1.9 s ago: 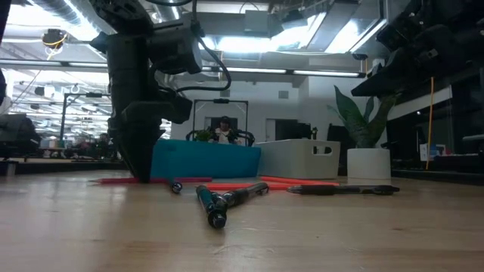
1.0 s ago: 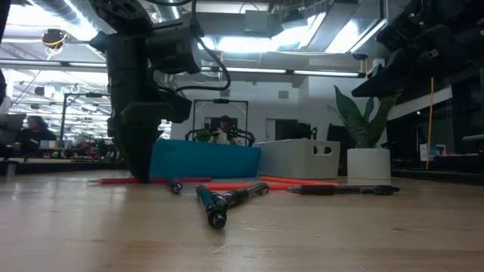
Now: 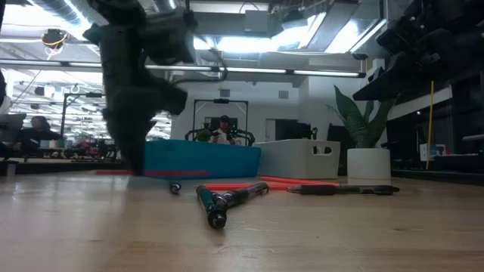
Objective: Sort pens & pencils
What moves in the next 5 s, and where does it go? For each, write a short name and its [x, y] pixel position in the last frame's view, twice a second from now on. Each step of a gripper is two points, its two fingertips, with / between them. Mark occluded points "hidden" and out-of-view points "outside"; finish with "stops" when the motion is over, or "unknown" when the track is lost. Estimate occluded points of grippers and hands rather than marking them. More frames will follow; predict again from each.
red pencil: [148, 173] [179, 137] [192, 110] [200, 85] [199, 88] [199, 104] [191, 115] [182, 123] hidden hidden hidden
robot's left gripper: [138, 175]/[139, 175] [169, 138]/[169, 138] [183, 114]/[183, 114] [190, 74]/[190, 74] [199, 91]/[199, 91] [195, 112]/[196, 112] [187, 121]/[188, 121] [178, 135]/[179, 135] [179, 151]/[180, 150] [173, 160]/[174, 160] [183, 148]/[184, 148]

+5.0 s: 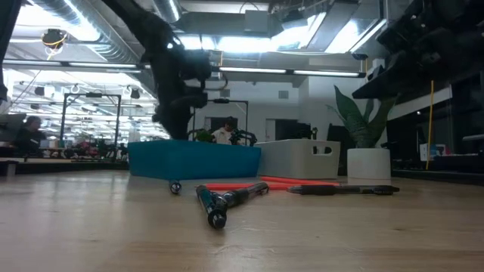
robot's left gripper: [183, 148]/[184, 148] [217, 74]/[218, 73] [204, 37]/[204, 35] [183, 30]/[182, 28] [155, 50]/[153, 49] [136, 59]/[133, 58] [136, 68]/[133, 67] [133, 77]/[130, 76] [133, 79]/[130, 78] [131, 83]/[128, 82] [130, 87]/[127, 86]
robot's right gripper: [360, 99]/[354, 102] [358, 95]/[352, 98] [355, 67]/[348, 73] [353, 51]/[347, 57] [307, 55]/[304, 62] [305, 95]/[306, 100] [300, 142]/[303, 147] [294, 165]/[301, 167] [297, 175]/[305, 175] [294, 178]/[302, 179] [299, 197]/[308, 195]

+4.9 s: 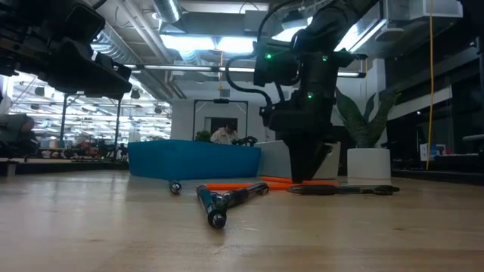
orange pencil: [298, 181] [298, 181] [296, 181] [293, 178] [280, 160] [270, 124] [257, 85] [256, 54] [254, 46] [243, 42] [241, 79]
robot's left gripper: [130, 87]/[127, 86] [130, 87]/[127, 86] [130, 87]/[127, 86] [130, 87]/[127, 86] [130, 87]/[127, 86] [135, 88]/[132, 87] [140, 88]/[137, 87] [150, 81]/[148, 80] [150, 80]/[148, 79] [154, 69]/[152, 68] [185, 79]/[184, 78]
robot's right gripper: [298, 196]/[307, 194] [303, 198]/[307, 197] [304, 198]/[306, 198] [303, 195]/[304, 195] [288, 168]/[289, 169] [274, 129]/[275, 130] [264, 89]/[265, 90] [265, 59]/[266, 61] [264, 52]/[265, 53] [251, 48]/[251, 49] [247, 45]/[247, 46]

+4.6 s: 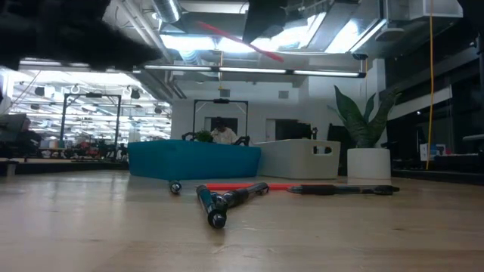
orange pencil: [240, 42] [241, 88] [242, 135] [242, 181] stops
robot's left gripper: [162, 54]/[161, 53] [188, 83]/[187, 82] [187, 61]/[186, 60] [177, 57]/[176, 56] [168, 50]/[167, 49] [167, 67]/[166, 66] [165, 88]/[163, 88] [163, 94]/[161, 93] [161, 99]/[159, 98] stops
robot's right gripper: [248, 47]/[249, 47] [247, 45]/[248, 46] [267, 82]/[267, 82] [254, 49]/[254, 50] [277, 60]/[277, 61] [281, 114]/[281, 115] [275, 142]/[274, 143] [270, 163]/[268, 163] [269, 177]/[268, 176] [264, 179]/[263, 180] [271, 193]/[269, 192]

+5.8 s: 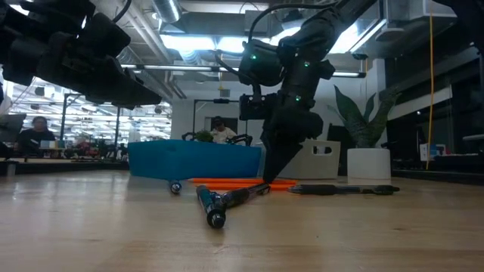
robot's right gripper: [270, 194]/[270, 194] [271, 194]/[271, 194] [276, 196]/[275, 196] [287, 202]/[287, 202] [285, 205]/[285, 205] [283, 204]/[283, 204] [279, 198]/[279, 198] [273, 184]/[273, 184] [269, 182]/[268, 182] [256, 181]/[255, 182] [262, 200]/[261, 200]

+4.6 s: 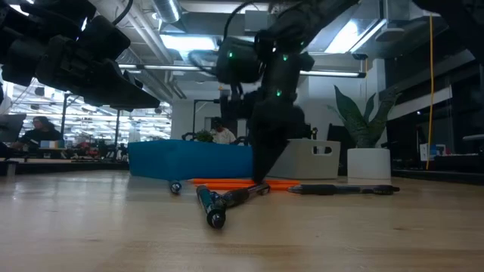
orange pencil: [244, 181] [245, 182] [245, 182] [245, 182] [245, 182] [245, 183] [244, 183] [237, 182] [230, 181] [215, 182] [206, 183]
black pen with clear barrel: [175, 186] [175, 186] [175, 186] [175, 186] [175, 186] [175, 186] [175, 186] [174, 186] [174, 186] [165, 185] [156, 185]
robot's right gripper: [257, 190]/[256, 190] [262, 200]/[261, 200] [264, 201]/[264, 201] [267, 201]/[267, 201] [267, 200]/[266, 201] [266, 202]/[265, 203] [263, 204]/[263, 204] [261, 204]/[261, 204] [246, 199]/[246, 199] [227, 193]/[227, 193] [197, 179]/[197, 179]

